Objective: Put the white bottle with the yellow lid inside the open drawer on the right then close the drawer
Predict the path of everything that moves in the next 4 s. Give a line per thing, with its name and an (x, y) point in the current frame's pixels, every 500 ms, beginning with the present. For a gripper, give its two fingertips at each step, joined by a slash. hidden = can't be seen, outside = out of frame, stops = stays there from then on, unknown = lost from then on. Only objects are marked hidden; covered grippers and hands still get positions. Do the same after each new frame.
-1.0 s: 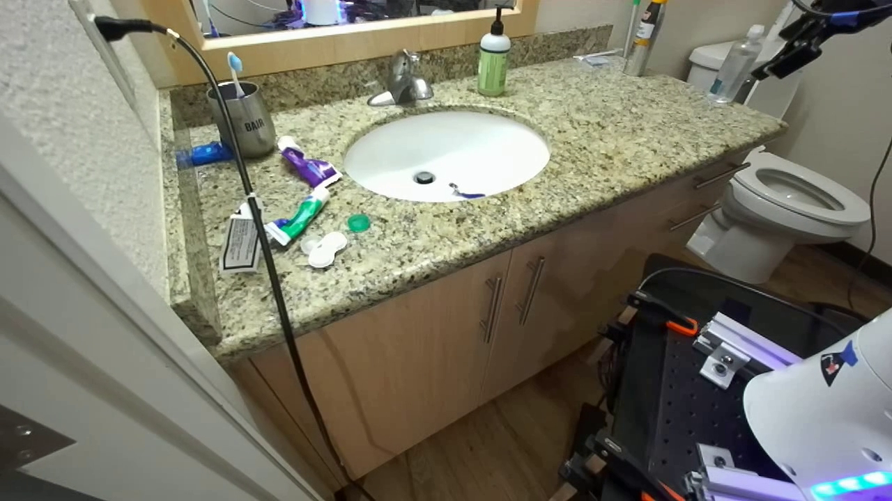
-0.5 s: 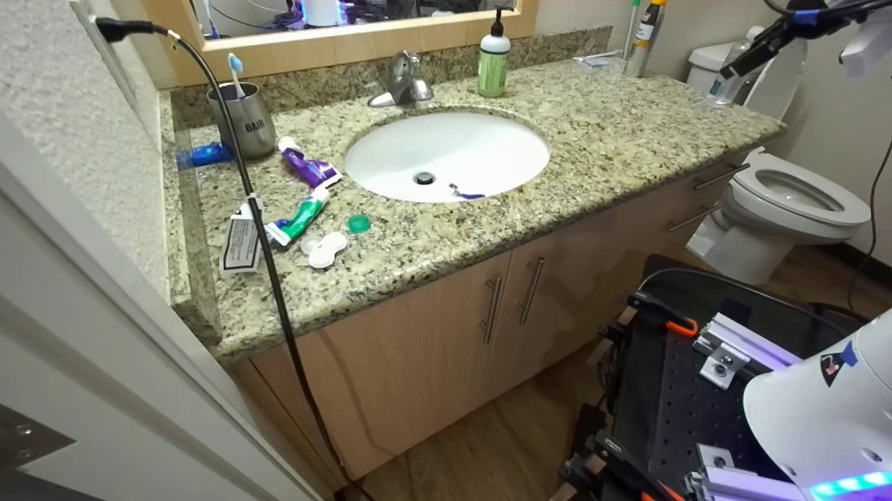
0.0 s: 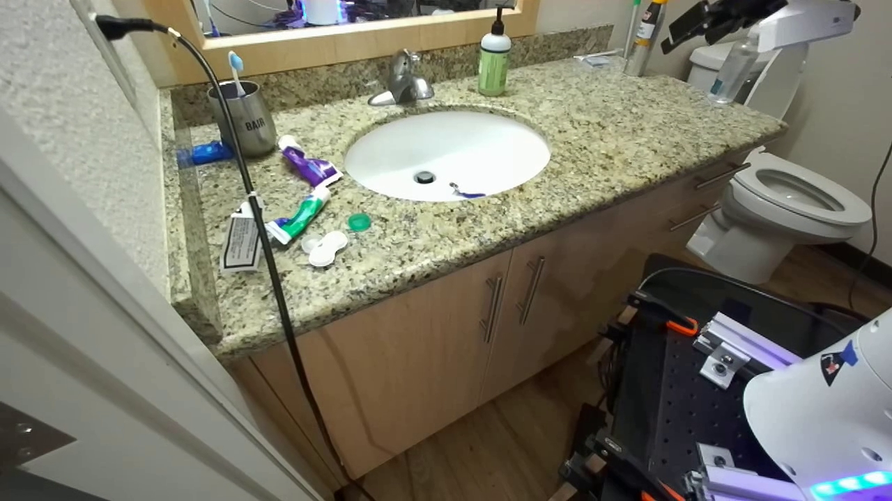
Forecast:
gripper: (703, 41)/(664, 50) (708, 67)/(666, 66) (673, 67)/(633, 46) (698, 65)/(665, 31) (700, 92)/(671, 54) (648, 170)/(617, 132) (632, 195)/(603, 155) (612, 235)/(582, 191) (583, 249)/(558, 200)

